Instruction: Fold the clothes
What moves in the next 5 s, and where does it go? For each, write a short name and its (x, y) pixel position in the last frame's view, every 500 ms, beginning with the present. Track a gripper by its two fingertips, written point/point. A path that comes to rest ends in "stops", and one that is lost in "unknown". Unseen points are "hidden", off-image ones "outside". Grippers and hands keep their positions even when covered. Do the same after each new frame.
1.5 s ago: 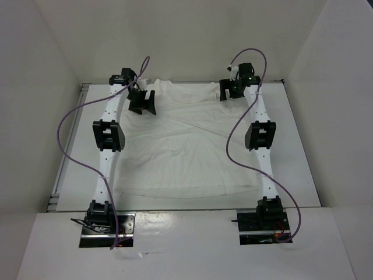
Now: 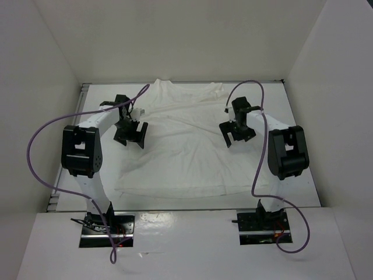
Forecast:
white tank top: (188, 143) (188, 143) (188, 143) (188, 143) (188, 143) (188, 143) (188, 143) (187, 141) (187, 140) (186, 137) (186, 135)
robot's left gripper: (128, 145)/(143, 147) (134, 145)/(149, 148) (135, 137)/(150, 141) (136, 146)/(151, 149) (132, 138)/(147, 140) (130, 134)/(146, 136) (133, 144)/(148, 147) (133, 146)/(149, 148) (123, 141)/(140, 141) (126, 131)/(142, 130) (130, 117)/(145, 117)
robot's right gripper: (228, 146)/(245, 141) (227, 145)/(242, 140) (227, 145)/(242, 140) (227, 144)/(243, 139) (228, 137)/(244, 132) (231, 134)/(248, 129) (233, 144)/(249, 139) (229, 143)/(245, 139) (226, 138)/(242, 134) (227, 132)/(243, 129) (227, 131)/(244, 129)

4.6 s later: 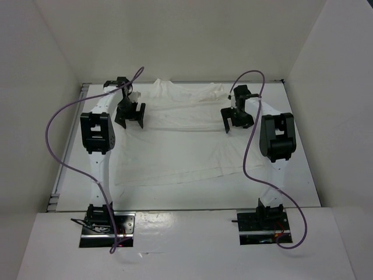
white tank top: (186, 136) (186, 135) (186, 135) (186, 135) (186, 135) (186, 135) (186, 135) (185, 134) (185, 130) (186, 125) (187, 123)
robot's left gripper: (127, 128)/(142, 128) (130, 117)/(145, 117) (101, 148)/(116, 145) (110, 162)/(119, 161) (113, 161)/(125, 162) (127, 151)/(138, 151) (128, 150)/(143, 150) (126, 148)/(142, 148) (125, 137)/(141, 137) (127, 128)/(143, 128) (128, 115)/(143, 115)
robot's right gripper: (227, 132)/(243, 129) (228, 131)/(244, 128) (253, 128)/(272, 127) (253, 136)/(271, 137) (248, 138)/(266, 137) (235, 144)/(252, 142) (232, 149)/(249, 145) (230, 145)/(247, 142) (230, 141)/(247, 138) (236, 134)/(252, 132) (237, 132)/(254, 130)

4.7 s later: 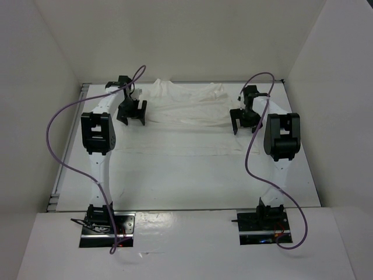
robot's left gripper: (129, 124)/(144, 125) (117, 112)/(132, 111) (113, 149)/(126, 147) (115, 148)/(128, 147) (120, 147)/(129, 146) (129, 148)/(129, 148) (129, 149)/(129, 149) stops
robot's right gripper: (236, 134)/(252, 132) (242, 125)/(260, 122) (258, 132)/(276, 132) (255, 136)/(273, 137) (255, 138)/(273, 138) (254, 142)/(272, 142) (251, 147)/(269, 148) (252, 150)/(265, 150) (252, 148)/(263, 149) (251, 147)/(259, 148) (250, 146)/(258, 147)

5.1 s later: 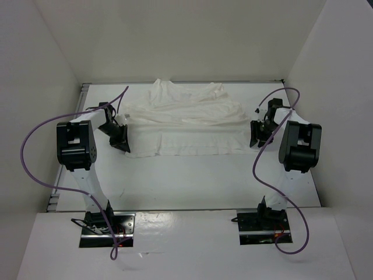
white tank top: (187, 123) (187, 123) (187, 123) (187, 116) (187, 113) (186, 110) (186, 106) (186, 102) (188, 106) (189, 115) (188, 121)
robot's left gripper: (130, 152)/(130, 152) (130, 152)/(130, 152) (130, 152)/(130, 152) (122, 133)/(122, 133) (112, 126)/(112, 126) (102, 113)/(102, 113) (97, 98)/(97, 98) (87, 82)/(87, 82) (86, 87)/(86, 87) (91, 106)/(91, 106) (92, 121)/(92, 121)
robot's right gripper: (250, 146)/(258, 147) (248, 147)/(254, 147) (247, 150)/(247, 150) (260, 131)/(260, 131) (268, 120)/(268, 120) (278, 107)/(278, 107) (285, 94)/(285, 94) (289, 86)/(289, 86) (291, 91)/(291, 91) (288, 107)/(288, 107) (283, 121)/(283, 121)

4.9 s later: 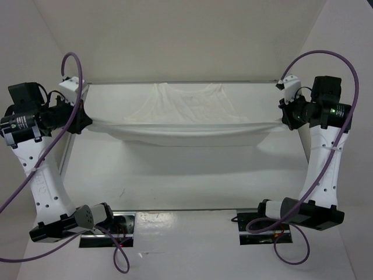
white tank top: (188, 121) (187, 121) (186, 121) (185, 121) (185, 124) (184, 122) (186, 114) (188, 110) (188, 112) (191, 117) (191, 118)
robot's left gripper: (92, 120)/(92, 120) (87, 117)/(87, 117) (81, 109)/(81, 109) (81, 111)/(81, 111) (85, 115)/(85, 115) (86, 100)/(86, 100) (97, 79)/(97, 79) (108, 76)/(108, 76) (110, 74)/(110, 74) (113, 79)/(120, 80) (110, 96)/(119, 96)
robot's right gripper: (284, 120)/(284, 120) (285, 116)/(285, 116) (290, 101)/(290, 101) (290, 100)/(290, 100) (288, 99)/(288, 99) (284, 89)/(284, 89) (275, 85)/(275, 85) (268, 75)/(268, 75) (259, 75)/(259, 75) (248, 76)/(255, 74) (243, 74)/(261, 70)

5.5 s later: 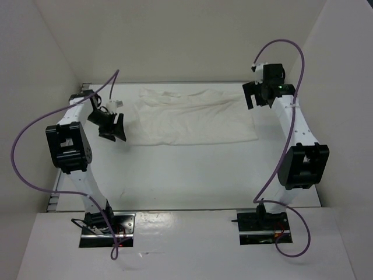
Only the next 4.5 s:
white tank top: (191, 118) (191, 118) (191, 118) (191, 118) (191, 118) (191, 118) (191, 118) (191, 118) (191, 116) (187, 108)
robot's left gripper: (116, 140)/(125, 140) (118, 144)/(128, 143) (123, 143)/(130, 141) (129, 146)/(129, 146) (129, 146)/(129, 146) (129, 146)/(129, 146) (129, 147)/(129, 147) (129, 147)/(129, 147) (122, 130)/(122, 130) (113, 110)/(113, 110)
robot's right gripper: (251, 104)/(271, 98) (254, 120)/(272, 116) (252, 123)/(270, 119) (250, 135)/(267, 132) (248, 139)/(263, 138) (249, 137)/(260, 136) (249, 136)/(256, 136) (251, 137)/(251, 137) (254, 128)/(254, 128) (261, 105)/(261, 105)

